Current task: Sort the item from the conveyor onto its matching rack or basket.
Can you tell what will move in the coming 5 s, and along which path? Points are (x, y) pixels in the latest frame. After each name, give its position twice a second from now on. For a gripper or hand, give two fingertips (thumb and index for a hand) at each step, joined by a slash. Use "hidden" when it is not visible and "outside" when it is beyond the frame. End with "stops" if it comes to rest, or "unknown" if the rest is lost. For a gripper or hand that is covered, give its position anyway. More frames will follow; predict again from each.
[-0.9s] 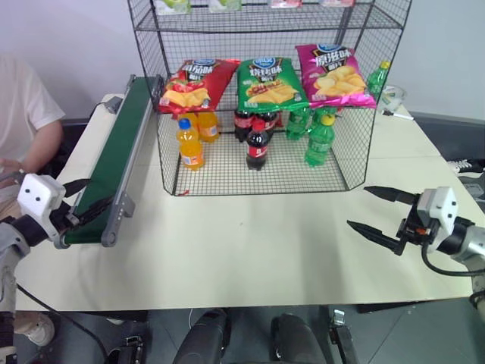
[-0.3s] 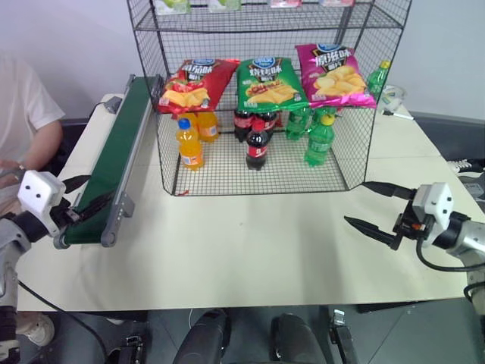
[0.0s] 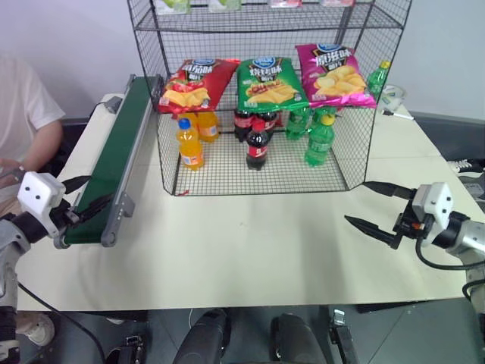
red chip bag: (196, 86) (196, 86) (196, 86) (140, 69) (123, 51) (125, 65) (127, 87) (129, 100) (125, 112) (119, 125) (110, 141)
left gripper: (92, 177)/(116, 193) (90, 178)/(114, 195) (90, 181)/(113, 198) (91, 182)/(114, 199) (96, 186)/(118, 201) (95, 188)/(117, 203) (93, 189)/(116, 204) (91, 190)/(114, 205) (86, 187)/(111, 203) (87, 190)/(111, 206) (72, 192)/(99, 213)
right gripper: (361, 184)/(344, 215) (358, 183)/(341, 215) (354, 181)/(338, 214) (352, 179)/(336, 212) (348, 178)/(332, 211) (344, 177)/(328, 210) (340, 175)/(325, 209) (335, 175)/(321, 208) (331, 175)/(316, 207) (325, 175)/(312, 208) (309, 181)/(297, 213)
human hand on the left: (21, 163)/(19, 174) (17, 175)/(14, 188) (116, 117)/(122, 141) (107, 59)/(106, 55) (105, 40)/(103, 31) (94, 62)/(96, 55) (77, 93)/(84, 86) (90, 111)/(96, 101) (46, 129)/(52, 121) (33, 136)/(40, 129) (29, 137)/(35, 130)
human hand on the right: outside outside (18, 191)/(9, 199) (18, 195)/(8, 202) (15, 201)/(3, 214) (13, 201)/(2, 217) (12, 200)/(2, 217) (11, 200)/(1, 216) (7, 184)/(1, 195) (10, 168)/(2, 177) (9, 167)/(2, 176)

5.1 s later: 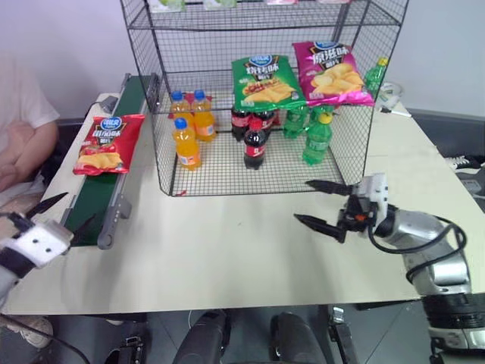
red chip bag: (108, 144) (107, 161) (99, 180) (88, 206) (82, 224) (80, 218) (127, 136) (174, 105) (181, 88) (186, 82) (188, 83)
left gripper: (68, 193)/(96, 215) (54, 219)/(75, 239) (41, 234)/(63, 251) (56, 228)/(78, 246) (61, 222)/(77, 244) (75, 225)/(77, 234) (114, 134)/(117, 143) (165, 101)/(168, 109) (174, 86)/(178, 93) (179, 74)/(187, 87) (175, 65)/(194, 90)
right gripper: (305, 183)/(293, 215) (276, 199)/(273, 235) (267, 200)/(264, 239) (268, 198)/(265, 235) (270, 196)/(266, 233) (271, 189)/(264, 225) (303, 147)/(274, 174) (298, 144)/(268, 171) (298, 141)/(268, 168) (296, 143)/(266, 169) (294, 144)/(265, 171)

